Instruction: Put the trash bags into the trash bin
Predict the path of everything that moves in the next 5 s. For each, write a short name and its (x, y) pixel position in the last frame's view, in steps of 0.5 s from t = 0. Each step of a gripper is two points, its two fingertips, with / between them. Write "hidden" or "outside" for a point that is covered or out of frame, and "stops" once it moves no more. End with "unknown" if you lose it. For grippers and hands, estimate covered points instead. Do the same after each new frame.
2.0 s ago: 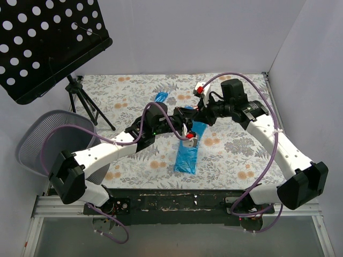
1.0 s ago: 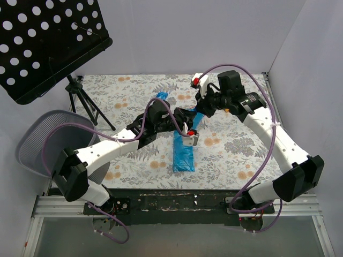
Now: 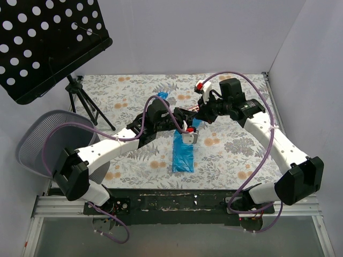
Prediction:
long flat blue trash bag: (184, 143) (185, 144) (185, 143) (185, 140) (185, 138) (184, 140) (185, 141) (185, 143) (184, 138) (181, 137) (191, 143)
robot's left gripper: (197, 114)/(197, 115) (193, 111)/(193, 113) (194, 111)/(193, 112) (194, 110)/(194, 111) (191, 109)/(191, 111) (194, 109)/(194, 110) (193, 106)/(192, 107) (193, 106)/(193, 107) (198, 107)/(198, 108) (197, 101)/(198, 110) (171, 94)/(178, 105)
robot's right gripper: (195, 117)/(195, 117) (192, 113)/(192, 113) (190, 118)/(190, 118) (191, 109)/(191, 109) (190, 112)/(190, 112) (190, 115)/(190, 115) (189, 112)/(189, 112) (188, 118)/(188, 118) (192, 108)/(192, 108) (196, 105)/(196, 105) (195, 113)/(195, 113)

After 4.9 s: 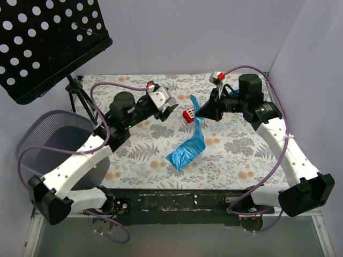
robot's left gripper: (169, 89)/(178, 103) (182, 108)/(189, 117) (191, 104)/(196, 112) (195, 104)/(199, 110) (197, 106)/(199, 110) (198, 108)/(198, 109) (197, 108)/(198, 109) (194, 109)/(195, 110) (174, 126)/(176, 129) (160, 132)/(164, 135) (158, 131)/(162, 135)
robot's right gripper: (195, 114)/(195, 114) (196, 115)/(196, 115) (197, 114)/(197, 114) (196, 116)/(196, 116) (196, 116)/(196, 116) (196, 116)/(196, 116) (196, 115)/(196, 115) (196, 119)/(197, 115) (205, 145)/(207, 139) (202, 148)/(203, 141) (196, 145)/(196, 139)

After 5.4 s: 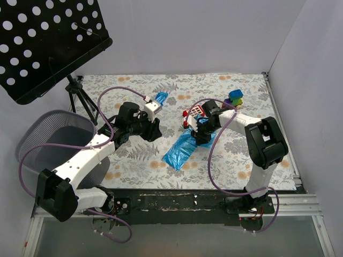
long flat blue trash bag: (188, 144) (188, 143) (189, 143) (186, 144) (188, 143) (187, 143) (185, 137) stops
robot's left gripper: (158, 131)/(162, 135) (158, 130)/(162, 134) (167, 127)/(170, 130) (163, 127)/(168, 131) (160, 128)/(165, 132) (159, 129)/(164, 133) (168, 127)/(170, 130) (178, 108)/(181, 113) (185, 108)/(187, 110) (187, 107)/(188, 108) (187, 107)/(187, 107)
robot's right gripper: (196, 145)/(196, 142) (195, 140)/(195, 140) (190, 118)/(190, 118) (194, 146)/(196, 137) (190, 143)/(191, 135) (190, 139)/(190, 139) (184, 111)/(184, 111) (189, 104)/(189, 104) stops

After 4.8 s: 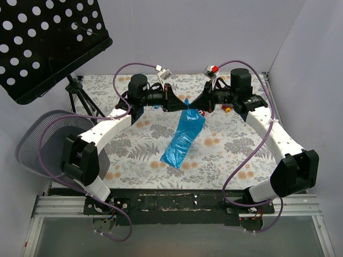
robot's left gripper: (187, 107)/(188, 107) (186, 107)/(187, 108) (188, 103)/(190, 105) (190, 106)/(191, 106) (189, 106)/(190, 108) (193, 106)/(194, 108) (193, 107)/(193, 108) (191, 105)/(193, 108) (195, 106)/(197, 107) (194, 109)/(194, 109) (192, 109)/(193, 109)
robot's right gripper: (189, 105)/(189, 105) (193, 103)/(193, 103) (192, 104)/(192, 104) (190, 106)/(190, 106) (196, 102)/(196, 102) (192, 104)/(192, 104) (193, 104)/(193, 104) (198, 101)/(198, 101) (195, 102)/(195, 102) (198, 102)/(198, 102) (195, 106)/(197, 101)

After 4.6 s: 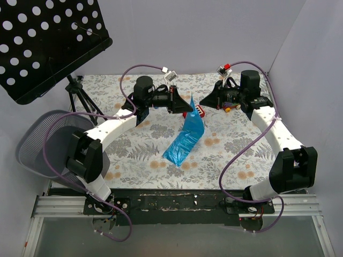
robot's left gripper: (193, 109)/(193, 109) (192, 110)/(192, 110) (191, 113)/(191, 114) (189, 112)/(189, 112) (189, 112)/(189, 112) (187, 111)/(188, 111) stops
robot's right gripper: (199, 102)/(199, 102) (192, 108)/(194, 103) (188, 109)/(188, 109) (191, 108)/(191, 106) (188, 109)/(188, 106) (188, 107)/(188, 107) (190, 107)/(191, 102) (185, 108)/(185, 108) (186, 107)/(186, 107) (187, 108)/(187, 105) (185, 113)/(184, 108)

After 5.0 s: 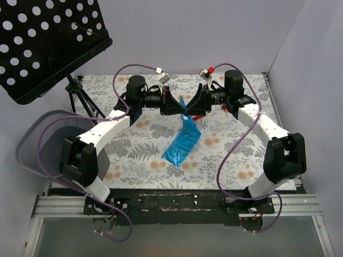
long flat blue trash bag: (184, 137) (184, 137) (185, 136) (185, 136) (185, 137) (186, 137) (185, 136) (184, 139) (182, 143) (179, 143) (178, 143)
robot's left gripper: (186, 111)/(186, 111) (184, 110)/(184, 110) (182, 110)/(182, 111) (182, 110)/(183, 111) (185, 111)/(186, 112) (186, 111)/(186, 112) (184, 109)/(186, 112) (185, 106)/(186, 113) (189, 116)/(189, 118) (185, 117)/(186, 118) (186, 117)/(186, 118)
robot's right gripper: (185, 113)/(184, 108) (184, 111)/(184, 111) (187, 109)/(187, 109) (187, 109)/(187, 109) (185, 111)/(185, 111) (187, 109)/(187, 109) (188, 109)/(188, 109) (189, 112)/(189, 112) (191, 115)/(191, 115) (191, 116)/(189, 112) (185, 115)/(184, 111)

